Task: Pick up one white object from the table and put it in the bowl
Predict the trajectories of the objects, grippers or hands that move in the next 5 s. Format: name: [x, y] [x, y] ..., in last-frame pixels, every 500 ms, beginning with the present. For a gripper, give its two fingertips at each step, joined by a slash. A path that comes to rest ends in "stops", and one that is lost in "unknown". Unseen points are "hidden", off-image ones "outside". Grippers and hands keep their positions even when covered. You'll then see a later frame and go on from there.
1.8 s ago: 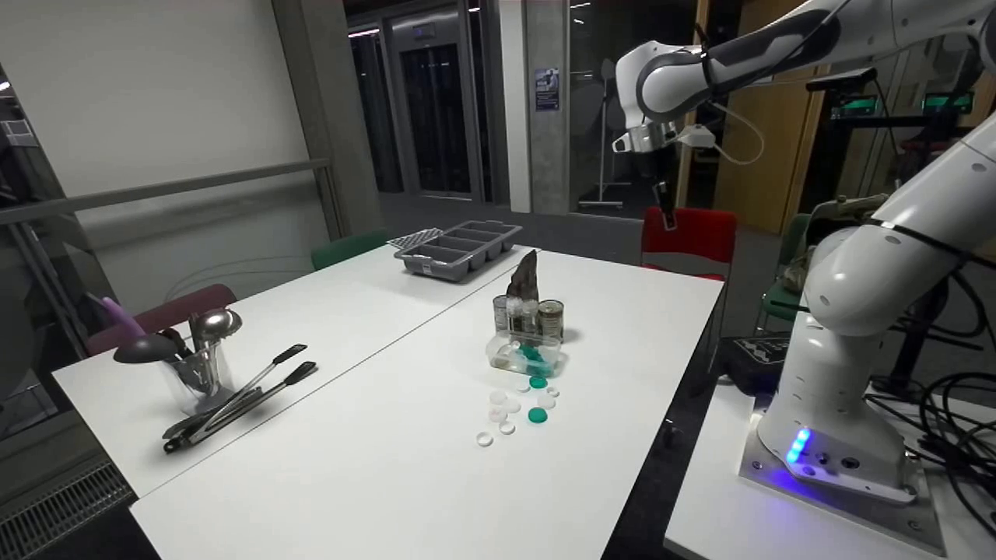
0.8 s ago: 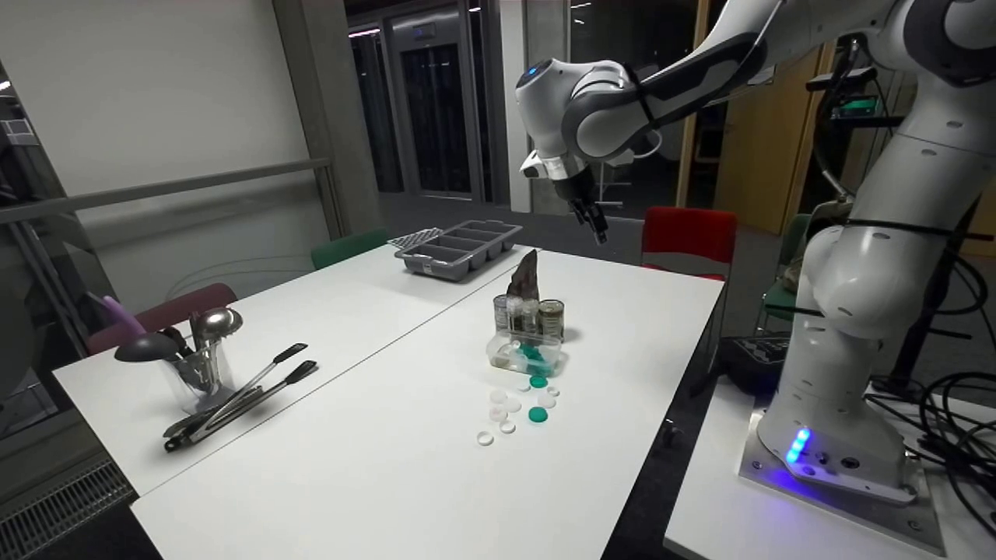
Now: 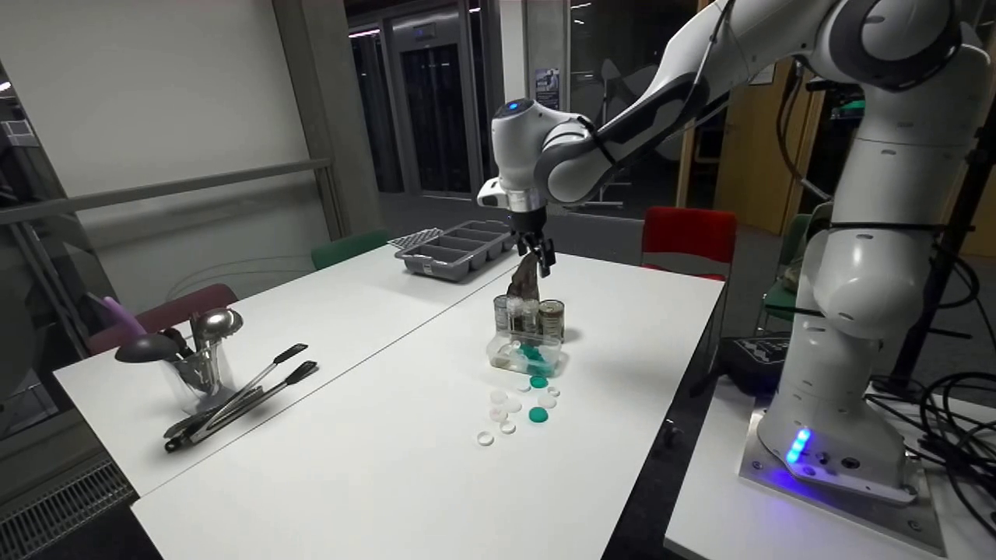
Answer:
gripper: [523, 254]/[544, 274] [474, 291]/[500, 307] [467, 300]/[495, 315] [488, 326]/[518, 334] [487, 344]/[518, 346] [482, 343]/[515, 339] [453, 342]/[487, 335] [470, 366]/[505, 355] [482, 363]/[516, 349] [478, 369]/[511, 353] [477, 371]/[510, 355]

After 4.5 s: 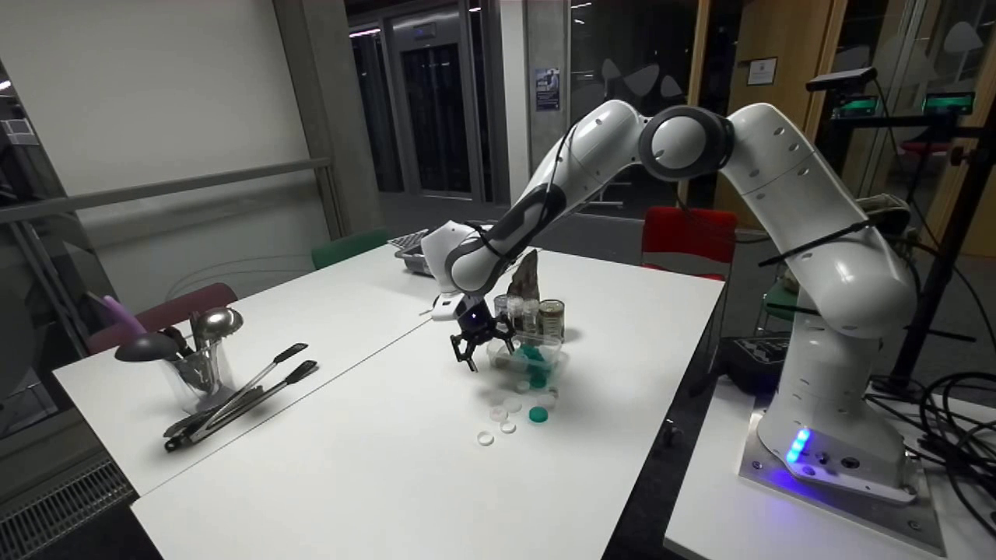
gripper: [478, 370]/[511, 354] [477, 372]/[510, 356] [481, 387]/[513, 369] [480, 389]/[512, 371] [478, 395]/[509, 378] [473, 395]/[504, 378] [472, 403]/[503, 386] [474, 405]/[505, 388] [482, 402]/[514, 384] [489, 400]/[522, 381] [492, 395]/[524, 377]

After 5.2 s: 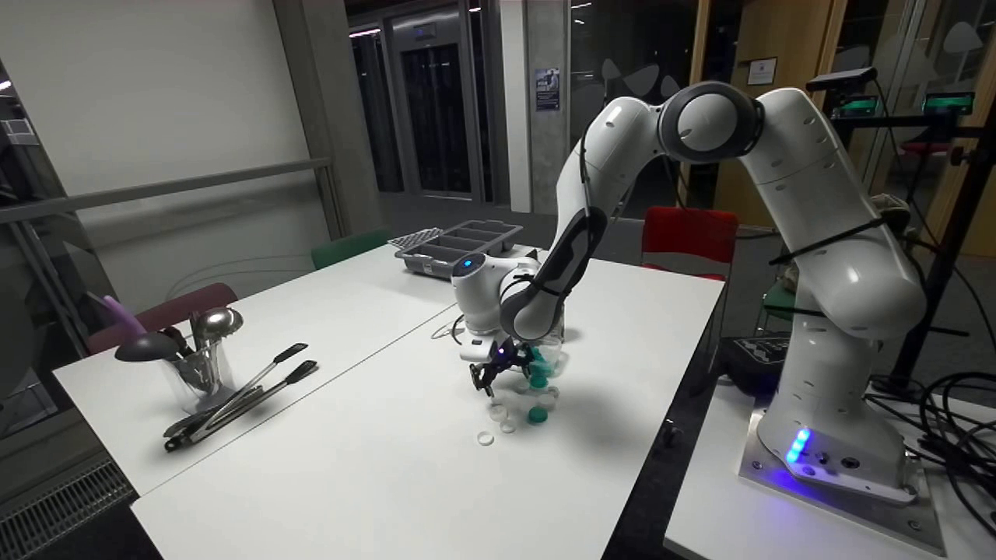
white bottle cap: [498, 397] [498, 397] [498, 397] [498, 397] [497, 396] [496, 395] [500, 394] [502, 386] [507, 365] [516, 337] [524, 319]
gripper: [493, 393]/[525, 376] [490, 392]/[522, 374] [486, 391]/[517, 373] [484, 399]/[514, 380] [486, 399]/[505, 387] [490, 396]/[498, 392] [494, 396]/[498, 393] [499, 390]/[504, 388] [502, 372]/[508, 372] [509, 341]/[514, 343] [527, 319]/[532, 321]

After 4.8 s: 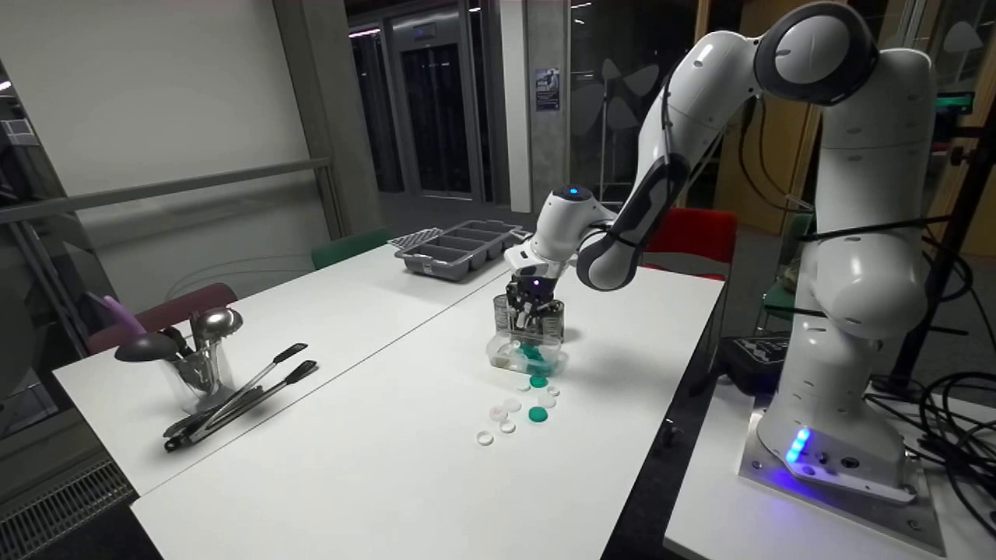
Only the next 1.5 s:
white bottle cap: [521, 320] [528, 318] [521, 324] [516, 342]

